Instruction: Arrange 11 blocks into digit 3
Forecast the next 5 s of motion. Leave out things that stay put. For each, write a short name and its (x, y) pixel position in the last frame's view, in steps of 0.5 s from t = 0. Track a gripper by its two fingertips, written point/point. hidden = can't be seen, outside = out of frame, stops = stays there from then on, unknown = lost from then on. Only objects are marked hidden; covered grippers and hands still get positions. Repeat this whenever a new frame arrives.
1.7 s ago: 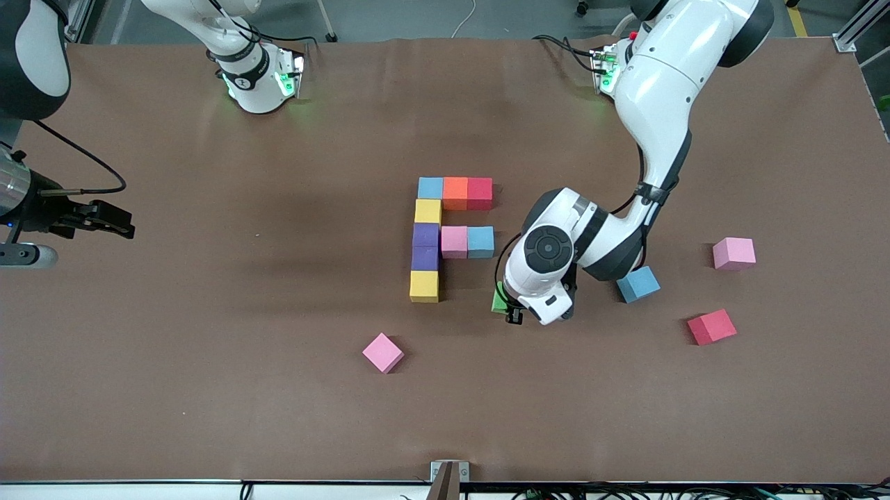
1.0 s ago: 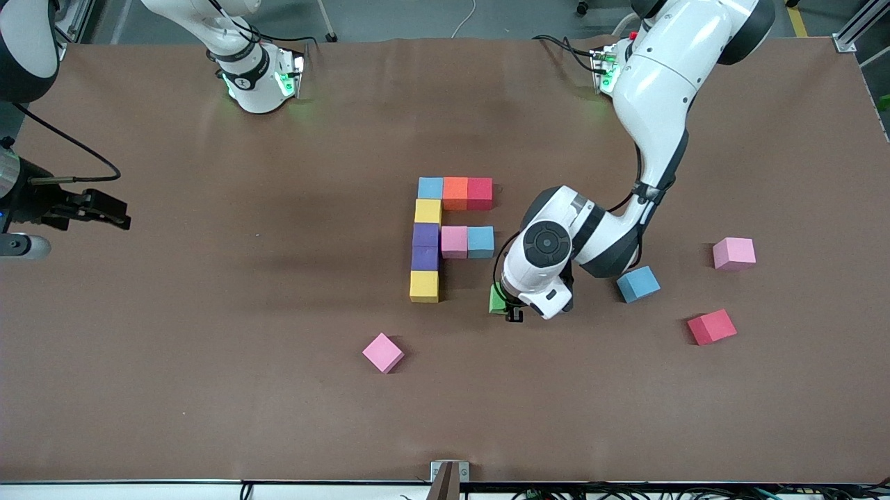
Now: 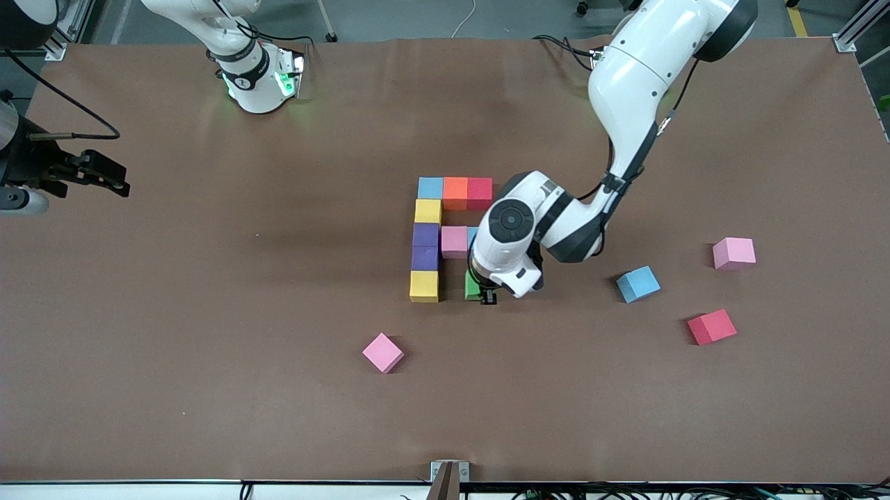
green block: (478, 286) (467, 283) (461, 282) (456, 286) stops
robot's left gripper: (483, 296)/(481, 274) (470, 293)/(468, 272) (463, 291)/(462, 270) (460, 295)/(459, 275) (458, 300)/(457, 280) (457, 300)/(456, 280) (457, 303)/(456, 277) (458, 309)/(456, 274) (469, 310)/(467, 273) (523, 314)/(528, 272) (622, 311)/(646, 272)
robot's right gripper: (68, 192)/(125, 191) (56, 174)/(115, 174) (51, 167)/(110, 167) (60, 160)/(117, 159) (70, 155)/(126, 152) (66, 150)/(123, 147) (58, 142)/(115, 140) (47, 136)/(105, 134) stops

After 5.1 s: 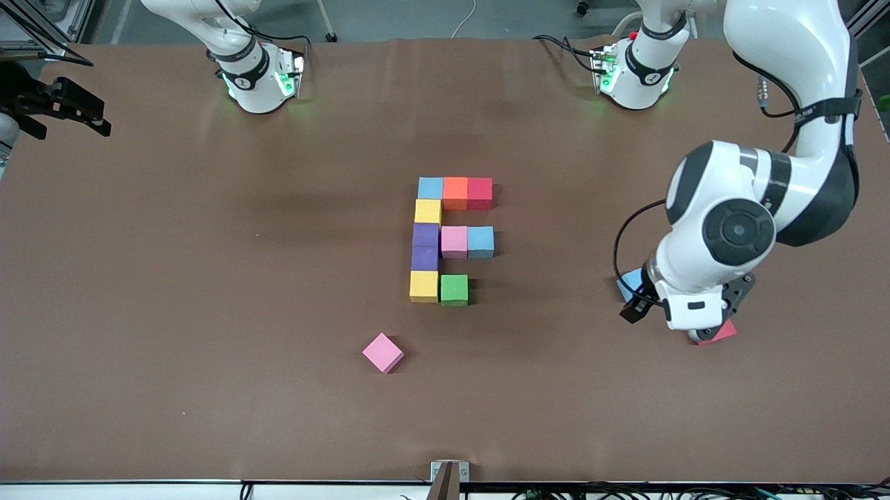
light blue block: (638, 285) (638, 285) (638, 285) (638, 285) (638, 285) (638, 285) (638, 285) (632, 286) (606, 294) (556, 302) (510, 304)
robot's left gripper: (631, 308)/(659, 272) (654, 303)/(683, 274) (656, 307)/(686, 283) (646, 296)/(679, 280) (635, 292)/(668, 280) (636, 294)/(670, 281) (630, 293)/(663, 279) (628, 292)/(649, 282) (610, 303)/(628, 291) (545, 313)/(560, 294) (512, 317)/(514, 293)

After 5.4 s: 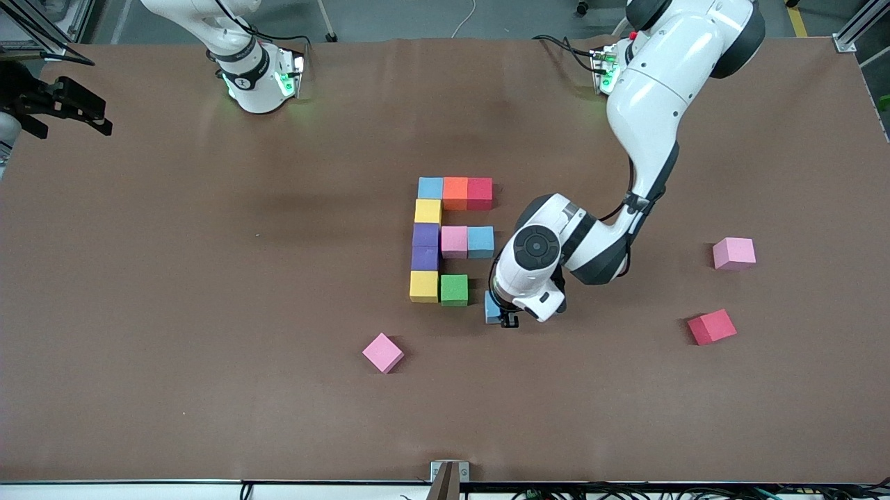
light blue block: (499, 307) (487, 301) (484, 298) (481, 293) stops
robot's left gripper: (503, 317)/(501, 294) (490, 311)/(488, 288) (487, 308)/(486, 285) (484, 302)/(483, 279) (483, 303)/(481, 275) (485, 318)/(487, 278) (546, 321)/(563, 281) (578, 320)/(604, 283) (599, 317)/(631, 285) (636, 305)/(679, 283) (686, 290)/(736, 274)

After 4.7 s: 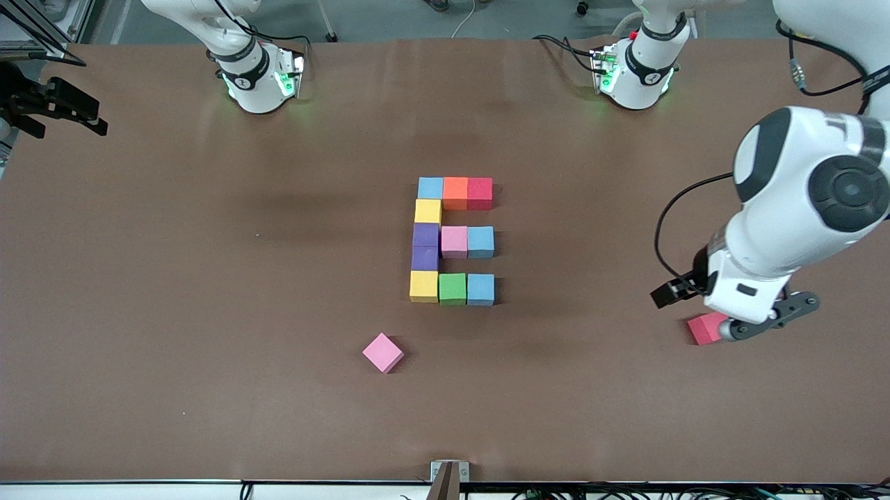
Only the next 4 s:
robot's left gripper: (659, 302)/(705, 283) (698, 288)/(748, 272) (720, 274)/(773, 259) (749, 254)/(805, 245) (793, 209)/(852, 200) (779, 198)/(836, 190) (763, 203)/(819, 197) (730, 199)/(787, 196) (729, 176)/(786, 173)

